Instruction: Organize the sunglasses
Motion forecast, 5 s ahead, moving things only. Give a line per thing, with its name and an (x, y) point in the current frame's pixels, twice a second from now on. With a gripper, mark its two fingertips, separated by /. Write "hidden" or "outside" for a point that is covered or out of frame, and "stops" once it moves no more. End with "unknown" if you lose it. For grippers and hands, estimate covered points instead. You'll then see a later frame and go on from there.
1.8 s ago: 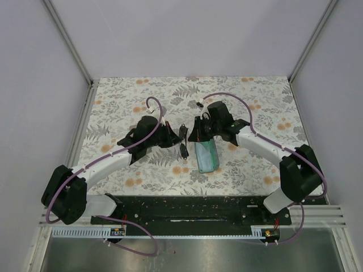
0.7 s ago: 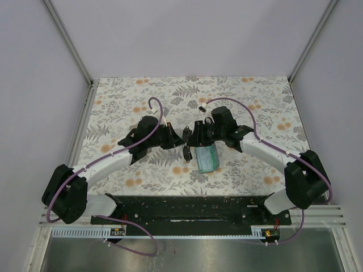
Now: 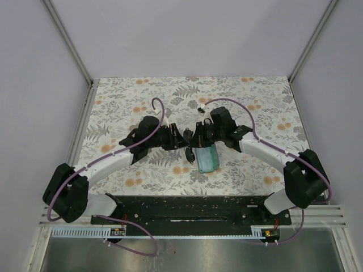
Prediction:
dark sunglasses: (189, 146) (194, 138) (192, 140) (188, 146) hidden hidden (176, 168) (176, 168) (176, 168) (176, 168) (178, 165)
robot's left gripper: (184, 144)/(189, 144) (170, 138)/(176, 137) (160, 143)/(167, 141) (159, 135)/(166, 132) (146, 131)/(152, 126) (145, 140)/(150, 135) (147, 146)/(155, 142) (158, 157)/(169, 156) (173, 162)/(182, 165) (173, 165)/(179, 168) (178, 165)/(178, 165)
robot's right gripper: (189, 145)/(189, 145) (196, 138)/(196, 138) (190, 133)/(190, 133) (192, 140)/(192, 140) (179, 158)/(179, 158) (179, 168)/(175, 165) (180, 153)/(173, 142) (192, 142)/(205, 128) (204, 138)/(222, 133) (221, 135)/(239, 133) (220, 135)/(239, 133)

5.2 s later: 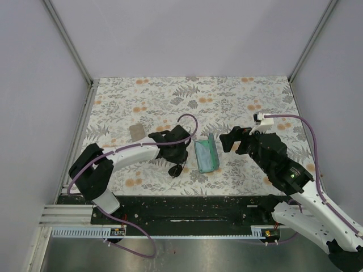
dark sunglasses: (179, 163) (196, 149) (202, 151) (204, 155) (204, 156) (204, 156) (204, 156) (204, 156) (204, 156) (204, 156) hidden
robot's left gripper: (180, 162)/(180, 162) (196, 147)/(197, 146) (203, 148)/(203, 148) (204, 153)/(204, 153) (204, 156)/(204, 156) (202, 155)/(204, 154) (197, 150)/(202, 149) (189, 149)/(190, 149) (196, 152)/(196, 152) stops
robot's right gripper: (221, 135)/(240, 133) (224, 134)/(243, 134) (226, 135)/(245, 135) (225, 136)/(244, 136) (225, 136)/(244, 136) (225, 137)/(244, 137) (221, 139)/(240, 140) (219, 145)/(225, 146) (215, 147)/(219, 148) (213, 149)/(215, 150) (207, 150)/(208, 151)

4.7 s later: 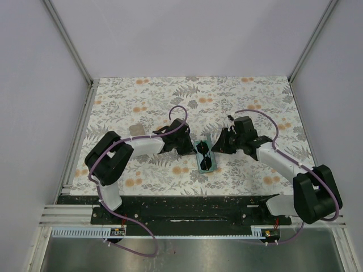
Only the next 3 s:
teal glasses case: (206, 155) (206, 155) (206, 156) (206, 156) (211, 142) (220, 131) (225, 128)
robot's left gripper: (196, 153)/(196, 153) (196, 153)/(196, 153) (179, 150)/(179, 150) (154, 142)/(156, 141) (144, 147)/(146, 146) (141, 149)/(143, 148) (118, 140)/(135, 135)
robot's right gripper: (212, 149)/(214, 150) (204, 155)/(204, 155) (198, 154)/(208, 155) (197, 158)/(215, 156) (199, 151)/(213, 148) (219, 121)/(237, 121) (238, 126)/(258, 130)

